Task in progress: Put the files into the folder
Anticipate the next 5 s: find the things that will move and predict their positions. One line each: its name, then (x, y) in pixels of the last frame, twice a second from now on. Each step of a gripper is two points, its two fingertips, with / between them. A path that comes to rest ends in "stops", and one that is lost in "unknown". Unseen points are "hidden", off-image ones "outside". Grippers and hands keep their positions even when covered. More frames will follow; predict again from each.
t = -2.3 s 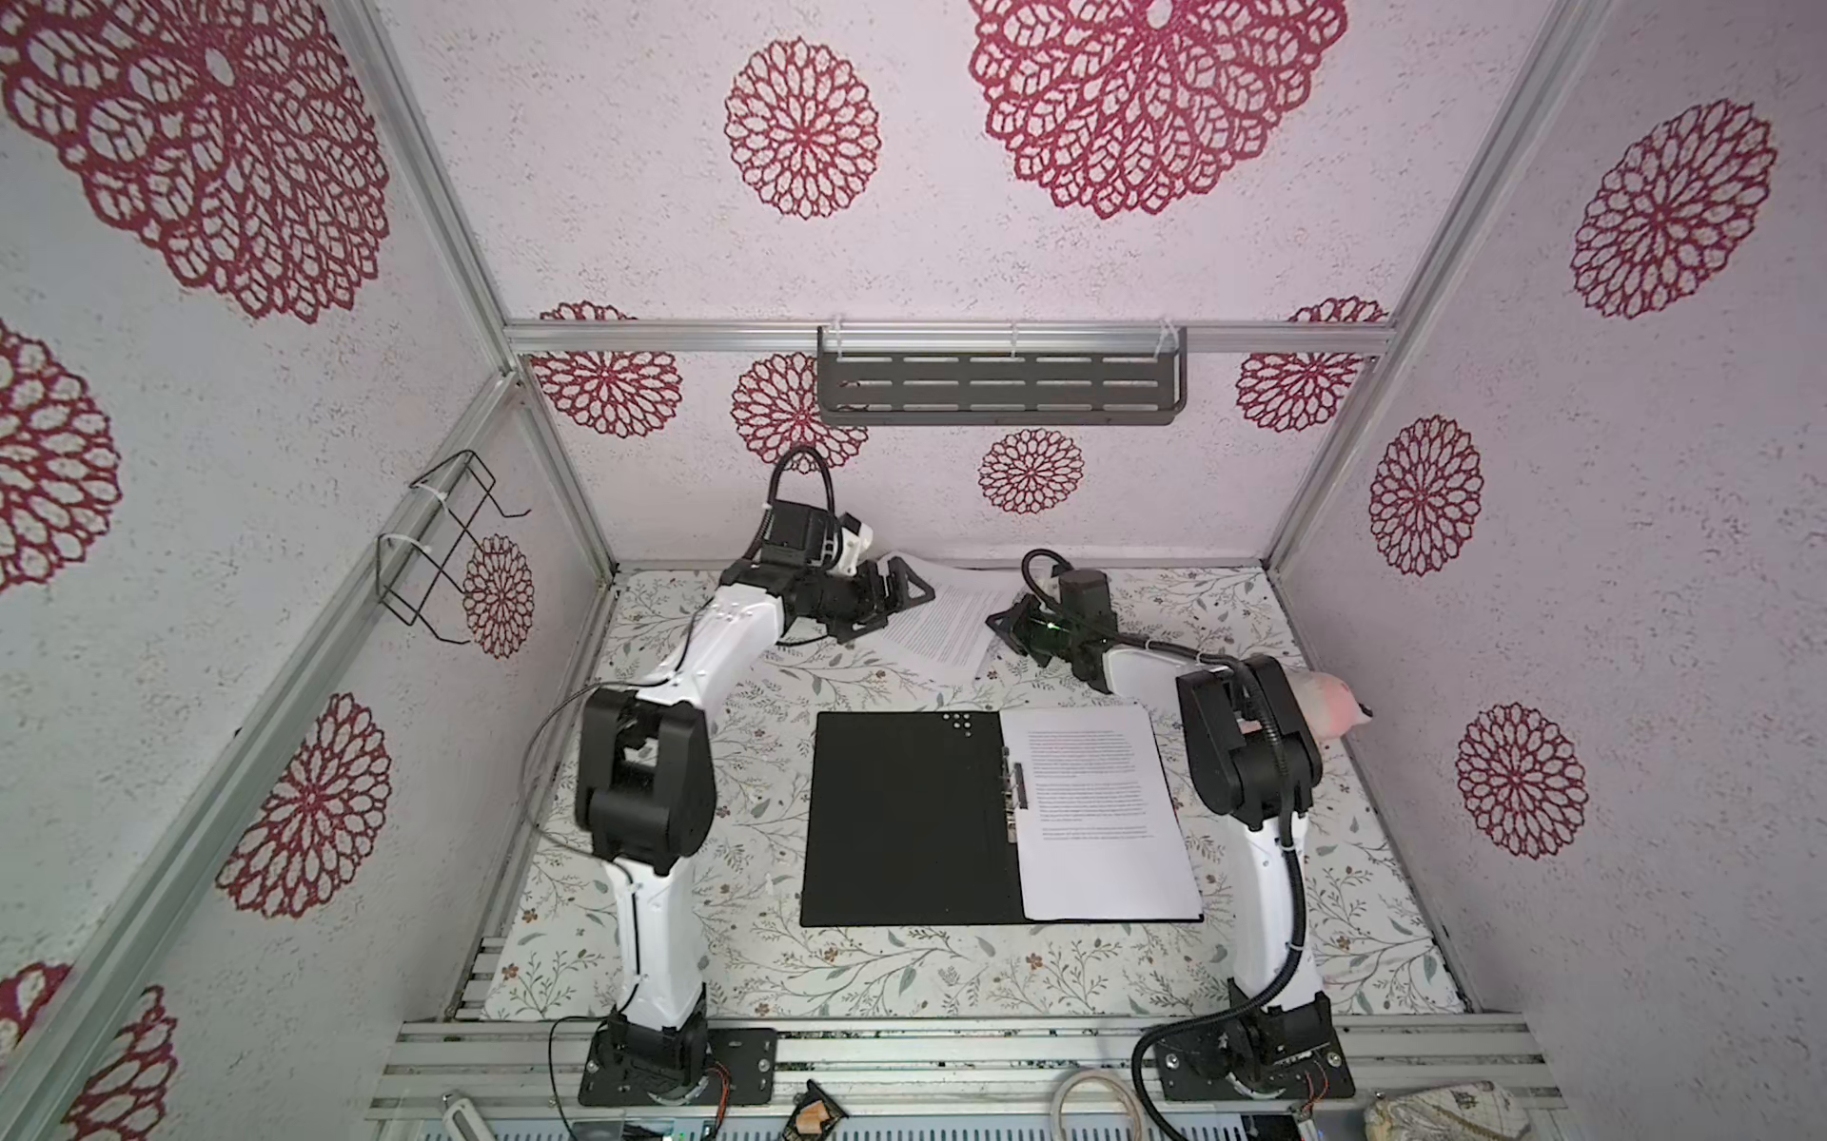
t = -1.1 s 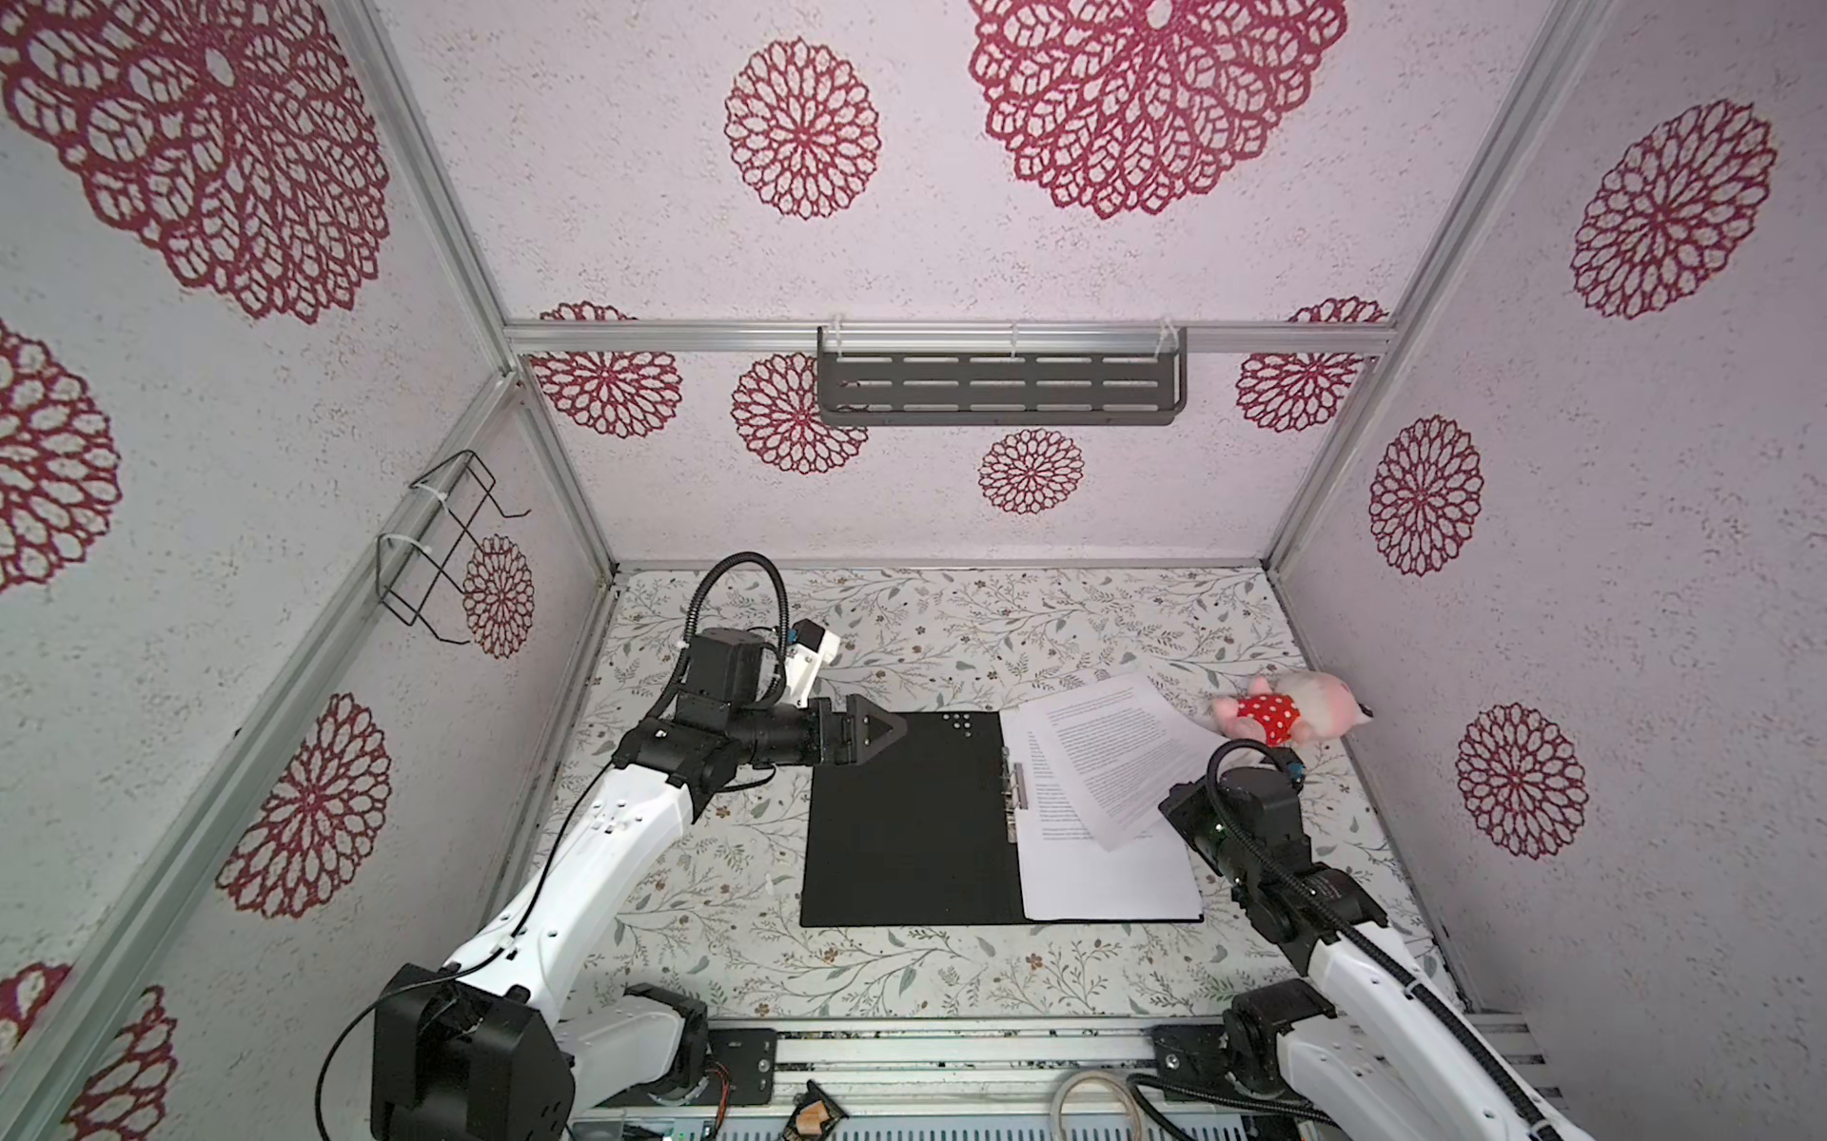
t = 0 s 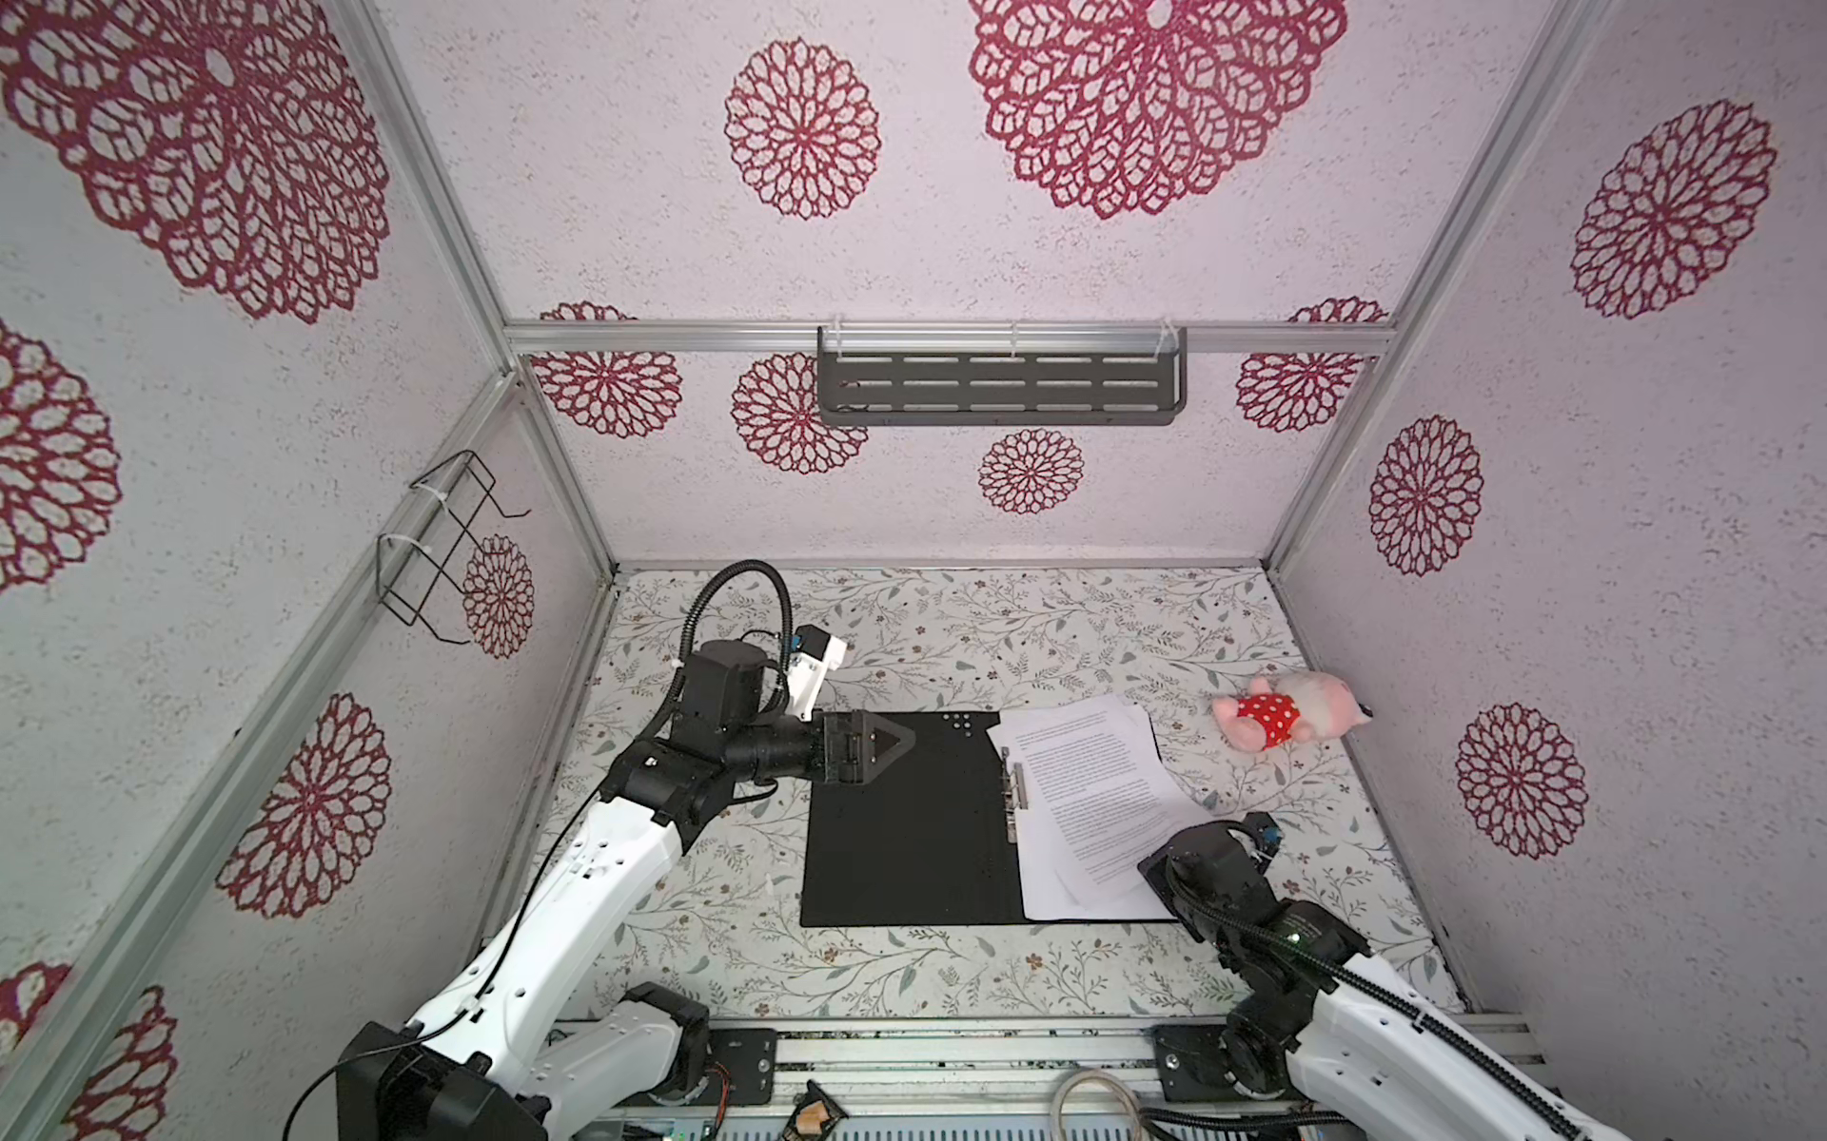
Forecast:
robot's left gripper: (863, 735)/(913, 740) (863, 735)/(913, 739) (863, 735)/(913, 739) (861, 734)/(911, 738) (861, 734)/(910, 736) (860, 733)/(909, 735) (859, 732)/(908, 734) (860, 737)/(910, 737) (932, 819)/(989, 825) (952, 841)/(1009, 842) (959, 851)/(1015, 851)
robot's right gripper: (1155, 860)/(1157, 863) (1142, 871)/(1144, 874) (1130, 880)/(1132, 882) (1126, 885)/(1128, 888) (1122, 889)/(1124, 891) (1117, 888)/(1119, 890) (1098, 851)/(1136, 897) (1119, 844)/(1174, 899) (1158, 809)/(1222, 854) (1134, 815)/(1194, 852) (1132, 812)/(1190, 849)

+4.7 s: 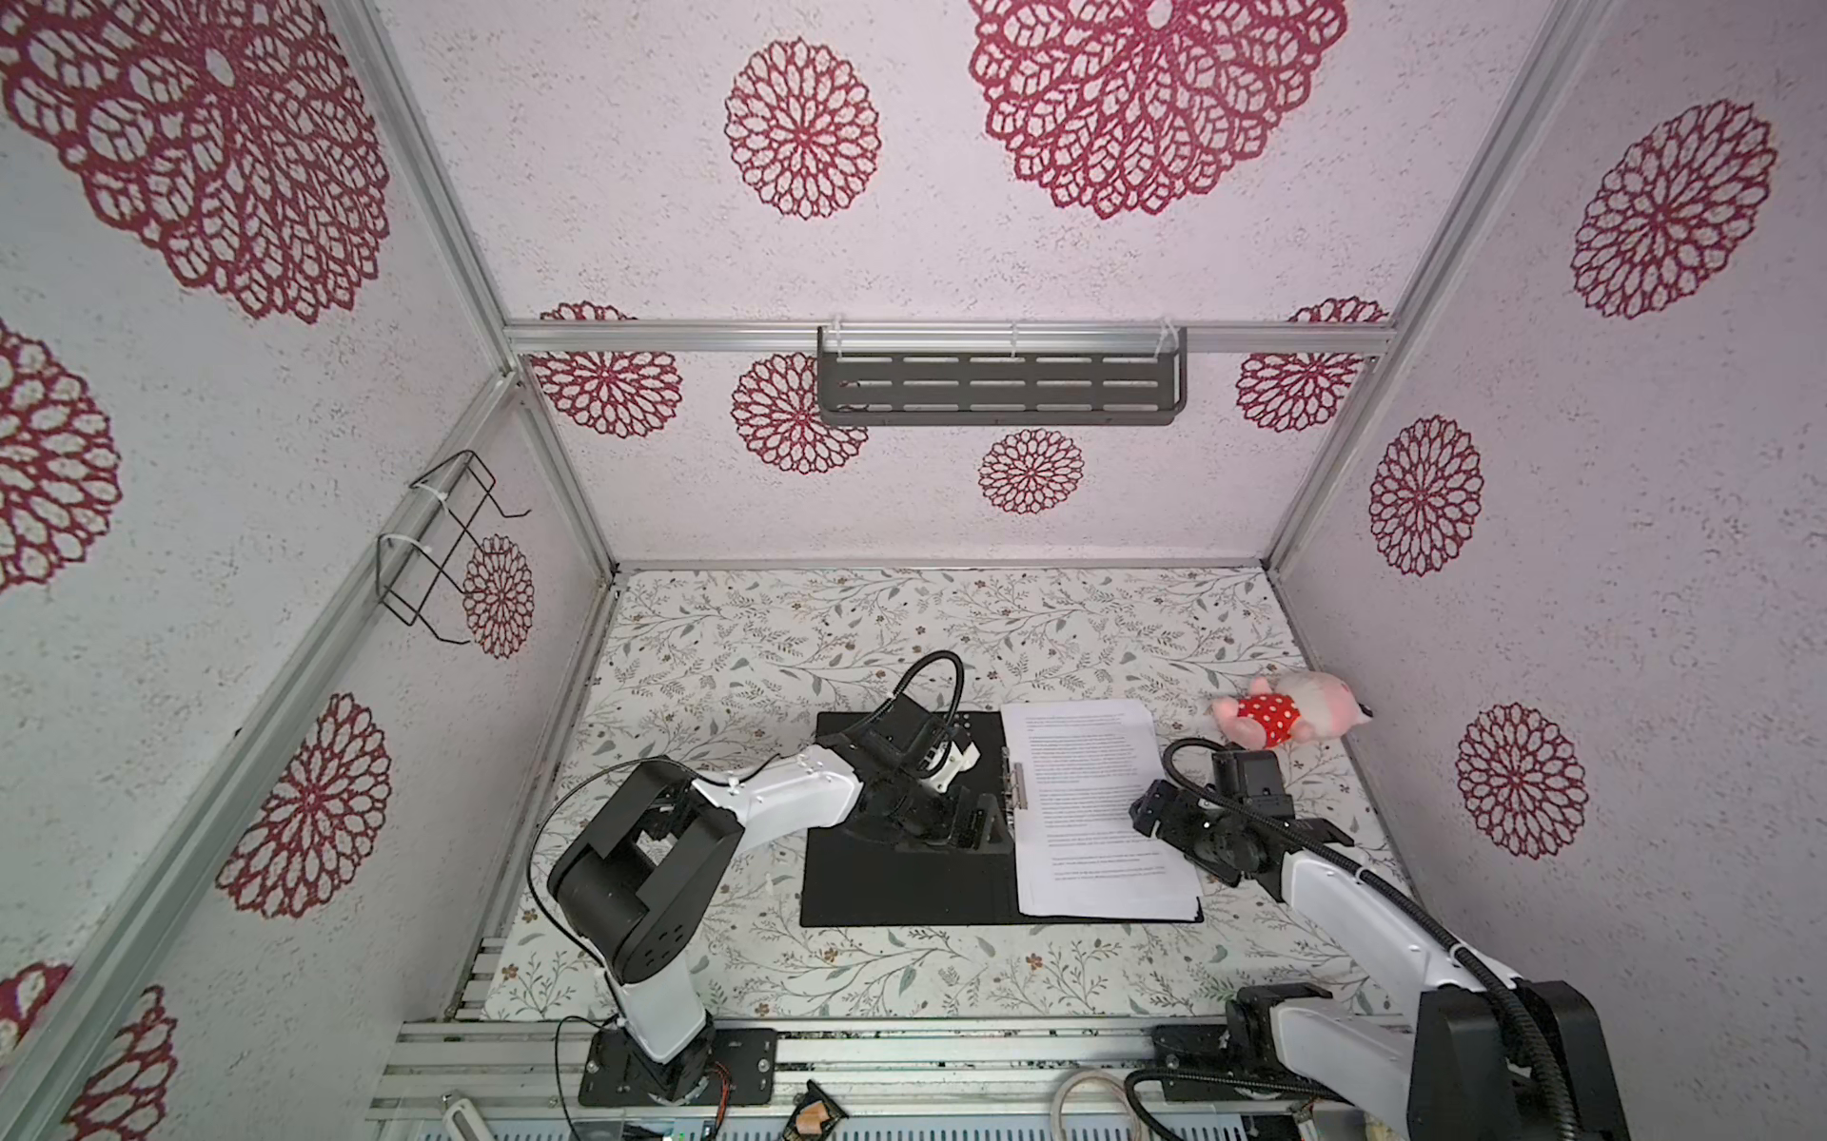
robot's left gripper: (955, 848)/(1012, 848) (961, 850)/(1017, 850) (965, 851)/(1021, 850) (965, 853)/(1021, 852) (966, 852)/(1022, 851) (938, 784)/(985, 767) (882, 812)/(926, 780) stops
robot's right gripper: (1133, 811)/(1192, 847) (1132, 813)/(1189, 849) (1135, 824)/(1198, 860) (1129, 819)/(1187, 853) (1133, 828)/(1195, 862) (1036, 747)/(1092, 758) (973, 743)/(1022, 746) (966, 744)/(1013, 748) (956, 743)/(1000, 747) (955, 738)/(996, 741) (988, 775)/(1033, 779)

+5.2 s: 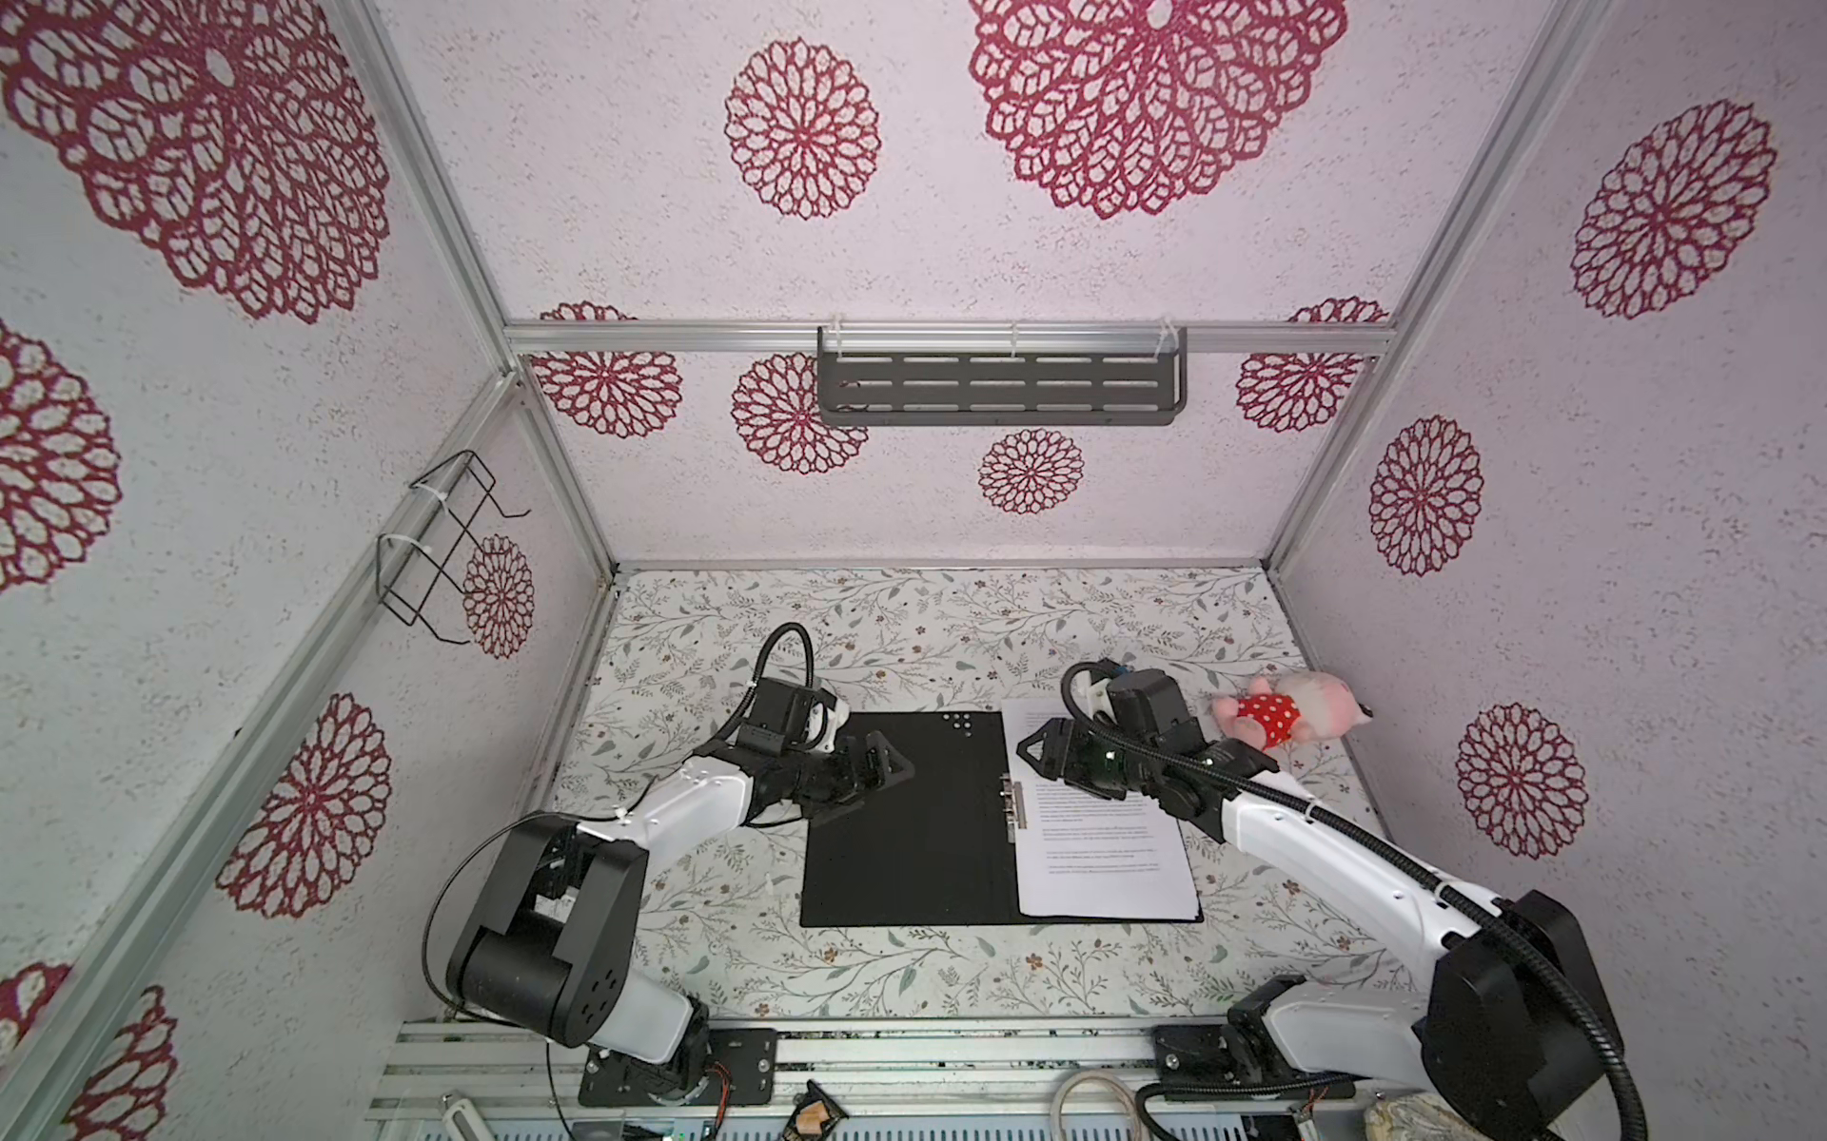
printed paper sheet: (1096, 804) (1096, 804) (1096, 804) (1096, 804) (1096, 804) (1096, 804) (1095, 803) (1078, 779) (1061, 753) (1067, 763) (1075, 773)
robot's right gripper: (1018, 750)/(1052, 763) (1012, 781)/(1029, 802) (1004, 784)/(1017, 802) (1007, 787)/(1016, 801) (1007, 786)/(1016, 799) (1007, 789)/(1013, 797) (1009, 795)/(1012, 800) (1007, 792)/(1008, 795) (995, 761)/(997, 763) (1007, 779)/(1009, 781) (1018, 802)/(1020, 804)

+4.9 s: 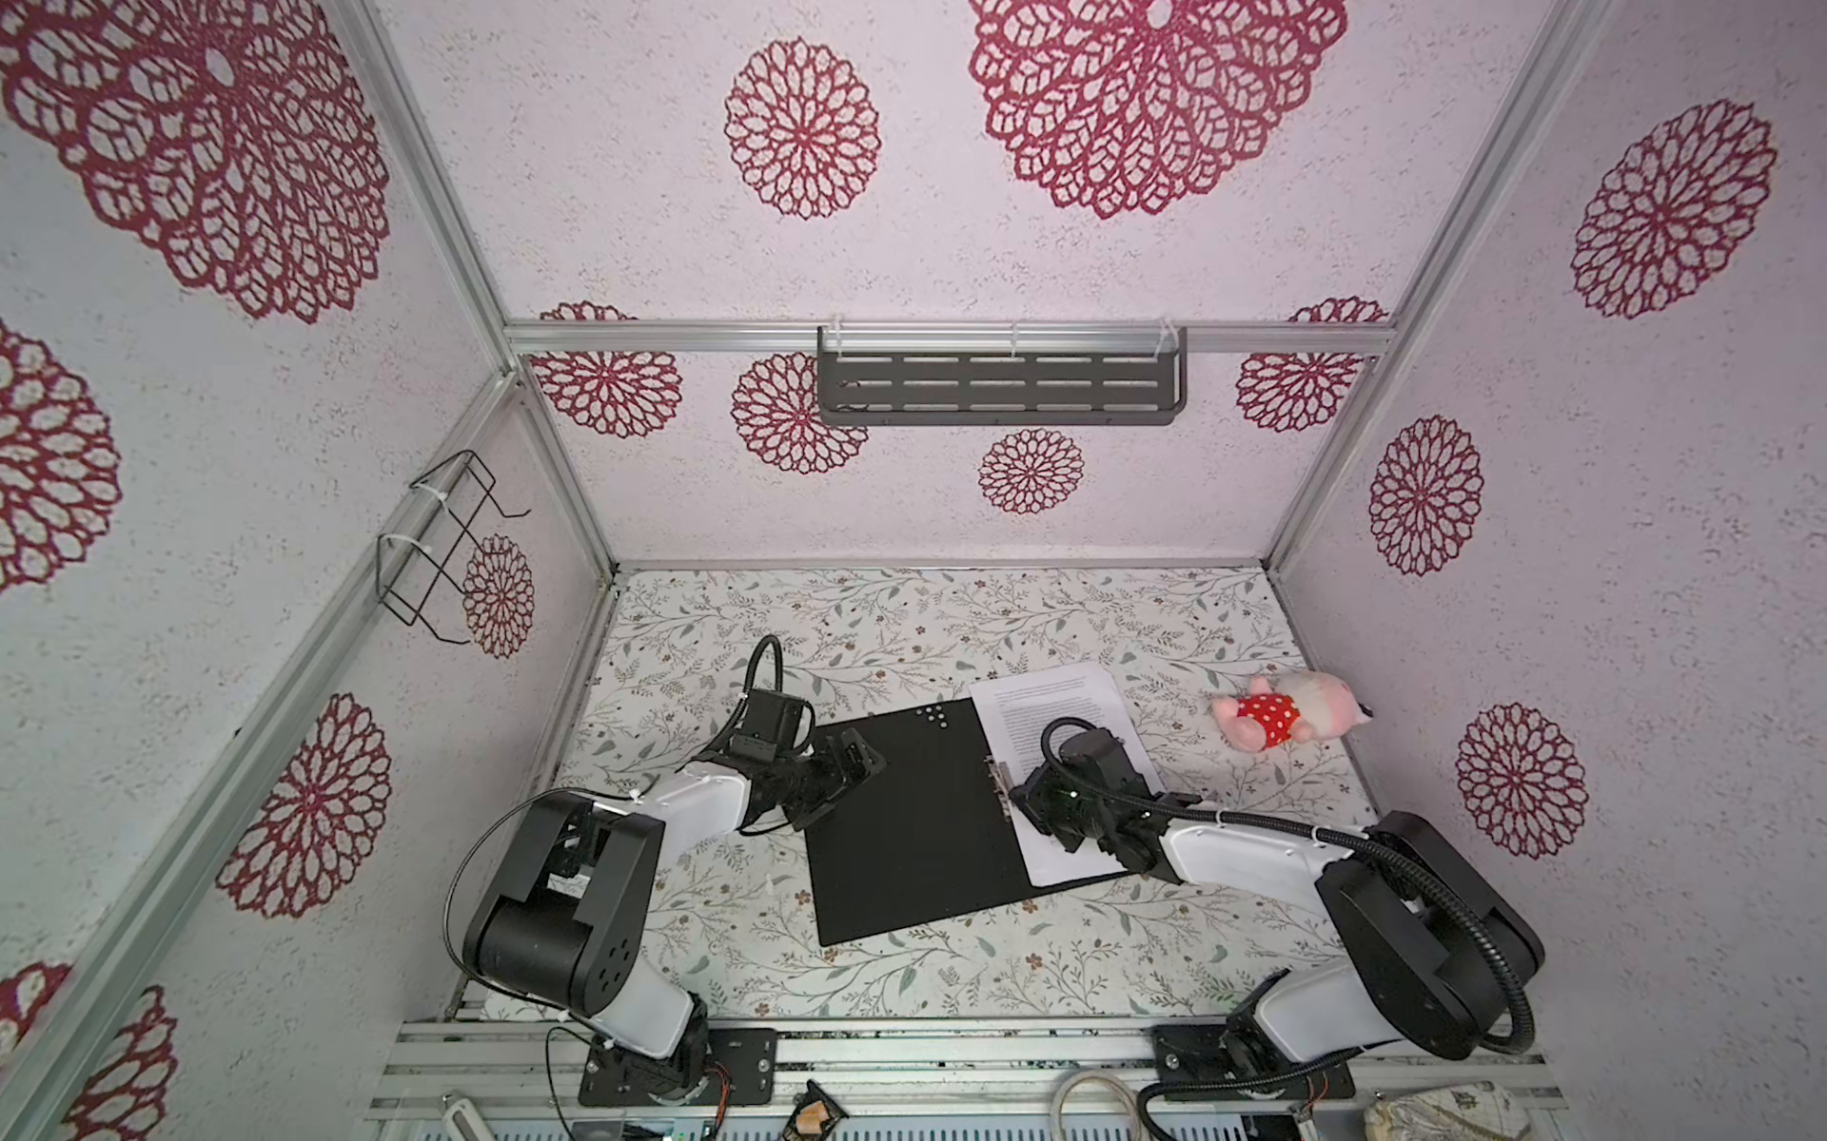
robot's left gripper: (830, 805)/(879, 767) (832, 803)/(880, 764) (831, 802)/(880, 764) (829, 800)/(879, 762) (827, 801)/(882, 768) (799, 777)/(854, 749) (786, 807)/(839, 773) (783, 806)/(835, 771) (760, 810)/(815, 770) (768, 811)/(819, 769) (807, 787)/(845, 747)
robot's right gripper: (1016, 797)/(1017, 799) (1021, 814)/(1023, 816) (1019, 822)/(1021, 824) (1015, 813)/(1017, 815) (1019, 815)/(1036, 827) (1001, 786)/(1028, 786) (997, 790)/(1012, 788) (998, 793)/(1005, 791) (1000, 788)/(1004, 788) (1006, 756)/(1010, 757) (1002, 758)/(1005, 758)

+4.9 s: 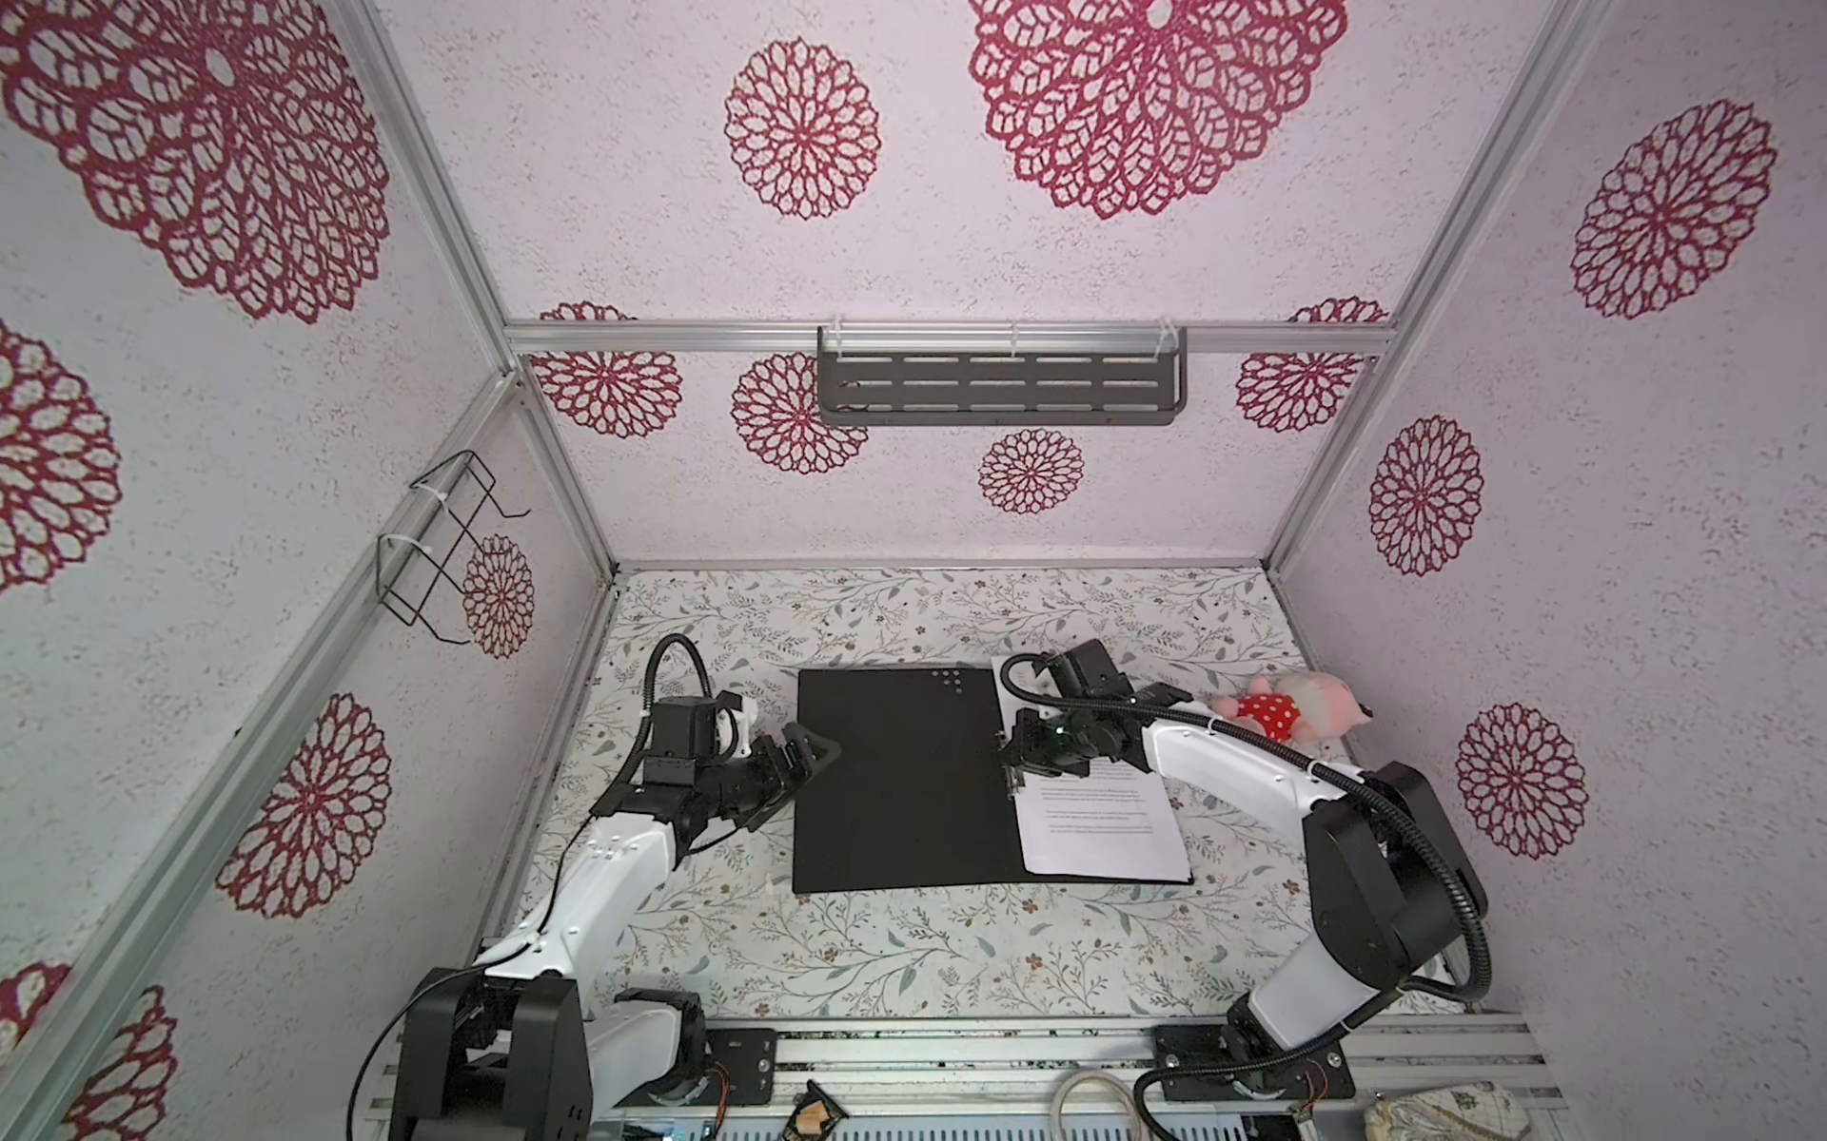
printed paper sheet: (1091, 767) (1060, 775) (1029, 783) (990, 779) (968, 773) (959, 770) (959, 770) hidden hidden hidden hidden
blue folder with black interior: (982, 776) (966, 776) (950, 776) (933, 767) (923, 759) (927, 756) (947, 762) stops
robot's left gripper: (796, 790)/(838, 750) (820, 763)/(851, 726) (819, 755)/(851, 723) (817, 731)/(850, 701) (837, 723)/(871, 695) (871, 717)/(910, 692) (968, 738)/(1017, 721) (986, 733)/(1040, 721) (635, 752)/(703, 711) (594, 757)/(662, 718) (613, 717)/(685, 691)
robot's right gripper: (1003, 757)/(1007, 758) (1000, 762)/(1004, 763) (942, 781)/(945, 782) (876, 765)/(885, 768) (856, 746)/(885, 754) (901, 704)/(944, 715) (1094, 634)/(1153, 665) (1166, 662)/(1232, 695) (1179, 726)/(1253, 746) (1204, 743)/(1278, 766) (1194, 712)/(1267, 729)

